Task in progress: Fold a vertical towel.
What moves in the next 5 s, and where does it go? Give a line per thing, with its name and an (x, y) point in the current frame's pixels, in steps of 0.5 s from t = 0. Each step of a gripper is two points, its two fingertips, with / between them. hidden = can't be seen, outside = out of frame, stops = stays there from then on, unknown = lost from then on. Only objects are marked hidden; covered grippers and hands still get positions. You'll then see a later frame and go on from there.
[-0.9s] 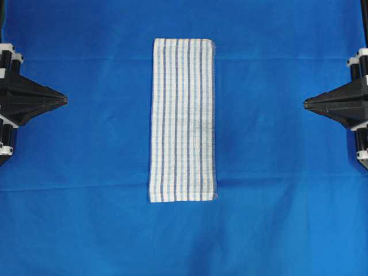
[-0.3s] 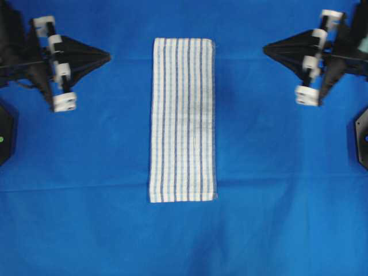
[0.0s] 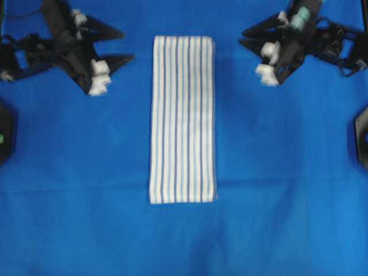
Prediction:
blue-striped white towel: (183, 121) (183, 121) (183, 121) (183, 118) (184, 104) (184, 98) (183, 112) (182, 128) (182, 135) stops
robot's left gripper: (123, 36)/(134, 63) (143, 25)/(159, 51) (154, 29)/(170, 54) (161, 41)/(164, 45) (166, 23)/(168, 28) (164, 13)/(167, 18) (156, 51)/(158, 57) (154, 118)/(154, 124) (153, 146)/(153, 151) (155, 149)/(155, 155) (155, 150)/(151, 185)
robot's right gripper: (237, 52)/(248, 30) (214, 50)/(227, 25) (205, 51)/(218, 28) (208, 46)/(213, 36) (208, 28)/(214, 18) (211, 20)/(217, 9) (217, 56)/(221, 43) (217, 123)/(218, 109) (215, 148)/(215, 135) (213, 153)/(213, 140) (214, 176)/(212, 145)

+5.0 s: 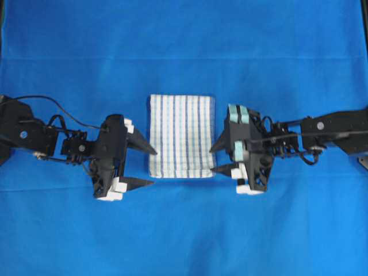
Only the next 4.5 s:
robot's left gripper: (155, 151)/(150, 185) (134, 134)/(127, 174) (74, 99)/(66, 145) (42, 100)/(34, 143) (49, 102)/(43, 141) (49, 98)/(44, 136) stops
robot's right gripper: (214, 177)/(212, 145) (224, 172)/(219, 133) (281, 137)/(277, 94) (319, 134)/(316, 93) (310, 133)/(310, 98) stops

